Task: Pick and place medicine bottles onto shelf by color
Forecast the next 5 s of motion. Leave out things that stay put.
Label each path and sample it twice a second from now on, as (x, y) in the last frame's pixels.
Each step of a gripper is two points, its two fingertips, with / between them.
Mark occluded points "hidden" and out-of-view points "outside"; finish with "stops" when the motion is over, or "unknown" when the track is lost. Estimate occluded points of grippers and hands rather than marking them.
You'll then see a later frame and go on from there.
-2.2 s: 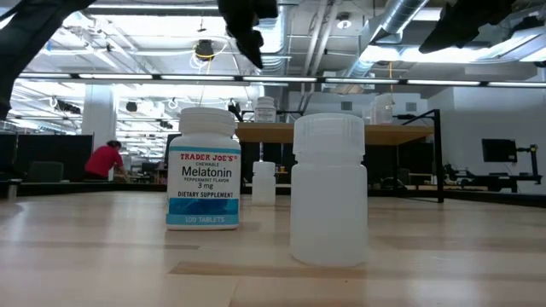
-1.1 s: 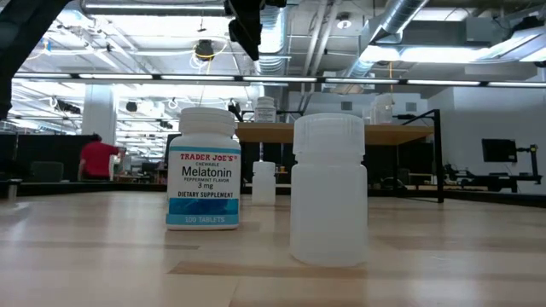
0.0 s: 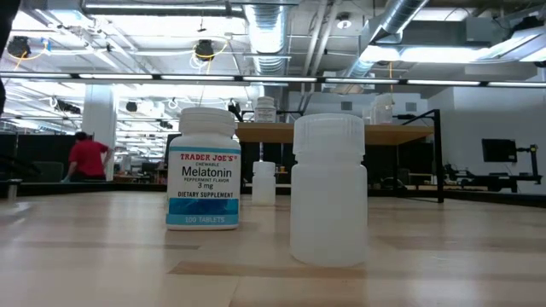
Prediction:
blue-labeled melatonin bottle: hidden hidden hidden hidden hidden hidden hidden (17, 72) (179, 60) (254, 80) (262, 100)
robot's left gripper: outside (74, 7)/outside outside outside outside outside outside outside (237, 49)/(235, 45) (260, 91)/(259, 89) (270, 109)/(268, 108)
robot's right gripper: outside outside outside outside outside outside outside outside/(405, 1) outside/(410, 10) (428, 0)/(411, 12) (431, 7)/(416, 20)

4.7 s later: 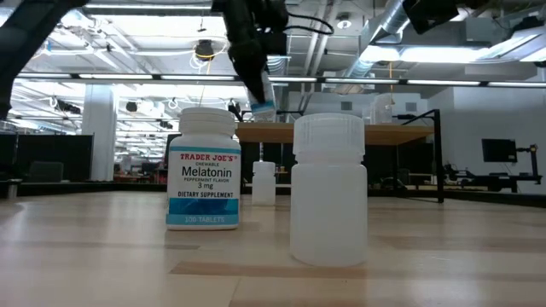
blue-labeled melatonin bottle: (261, 96) (263, 102) (263, 104) (263, 104) (265, 106) (267, 108) (269, 108) (269, 108) (267, 109) stops
robot's left gripper: (262, 104)/(260, 103) (264, 113)/(262, 113) (264, 114)/(261, 113) (264, 113)/(262, 113) (267, 112)/(265, 112) (268, 107)/(263, 110) (263, 85)/(261, 91) (278, 88)/(275, 85) (276, 110)/(272, 111) (277, 111)/(276, 114) (281, 107)/(279, 112)
robot's right gripper: (428, 1)/(411, 13) (433, 9)/(417, 22) (433, 8)/(417, 22) (433, 9)/(417, 22) (436, 13)/(420, 26) (436, 13)/(420, 26) (437, 15)/(421, 28) (439, 20)/(423, 32) (434, 47)/(418, 58) stops

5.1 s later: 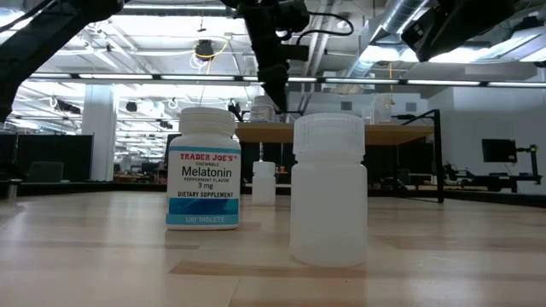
blue-labeled melatonin bottle: (204, 170) (204, 170) (204, 170) (204, 170) (204, 170) (205, 170) (207, 171) (229, 115) (247, 83) (253, 80) (257, 97)
robot's left gripper: (284, 106)/(283, 111) (274, 81)/(269, 80) (238, 55)/(232, 37) (178, 62)/(157, 38) (160, 114)/(133, 102) (183, 152)/(172, 156) (221, 148)/(217, 147) (240, 103)/(231, 94) (260, 48)/(256, 42) (254, 79)/(252, 75) (259, 101)/(258, 98)
robot's right gripper: (433, 47)/(418, 58) (435, 50)/(420, 60) (437, 52)/(423, 63) (453, 53)/(438, 66) (520, 25)/(490, 45) (531, 17)/(498, 39) (530, 18)/(498, 39) (530, 18)/(498, 40) (531, 20)/(498, 42) (512, 27)/(485, 46) (511, 26)/(484, 45)

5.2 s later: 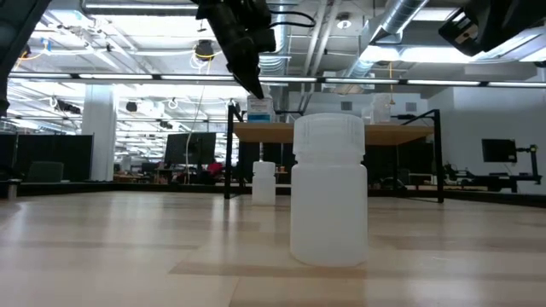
robot's left gripper: (261, 102)/(260, 100) (265, 102)/(265, 100) (265, 87)/(265, 86) (274, 73)/(272, 68) (257, 106)/(254, 105) (258, 103)/(256, 102) (216, 90)/(206, 85) (171, 83)/(162, 75) (155, 106)/(148, 93) (146, 100)/(134, 85) (144, 85)/(127, 70)
robot's right gripper: (511, 28)/(484, 46) (511, 28)/(484, 46) (513, 32)/(486, 50) (514, 33)/(487, 51) (514, 33)/(486, 51) (515, 35)/(487, 52) (513, 31)/(485, 48) (503, 26)/(477, 44) (501, 22)/(473, 39) (480, 10)/(456, 28) outside/(403, 14)

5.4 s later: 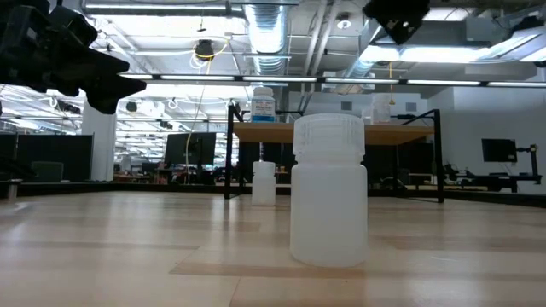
translucent white plastic bottle: (329, 190) (329, 190) (329, 190) (325, 190) (313, 190) (307, 190) (300, 170) (301, 39) (312, 46) (318, 94) (320, 110)
robot's right gripper: outside/(367, 10) (292, 5)/(296, 21) outside/(327, 19) (387, 2)/(369, 55) (335, 112)/(319, 134) (310, 133)/(302, 149) (289, 138)/(290, 149) (293, 7)/(294, 28) (304, 14)/(309, 21) (310, 92)/(316, 95) (311, 102)/(316, 105)

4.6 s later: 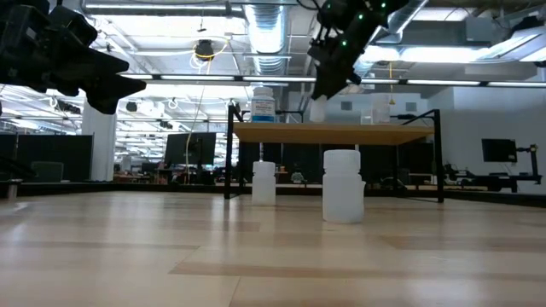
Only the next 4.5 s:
robot's right gripper: (311, 98)/(317, 100) (312, 103)/(318, 105) (310, 116)/(317, 119) (303, 93)/(311, 97) (310, 56)/(313, 68) (378, 39)/(362, 55) (367, 54)/(350, 70) (346, 77)/(338, 82) (360, 100)/(351, 104) (355, 114)/(345, 118)

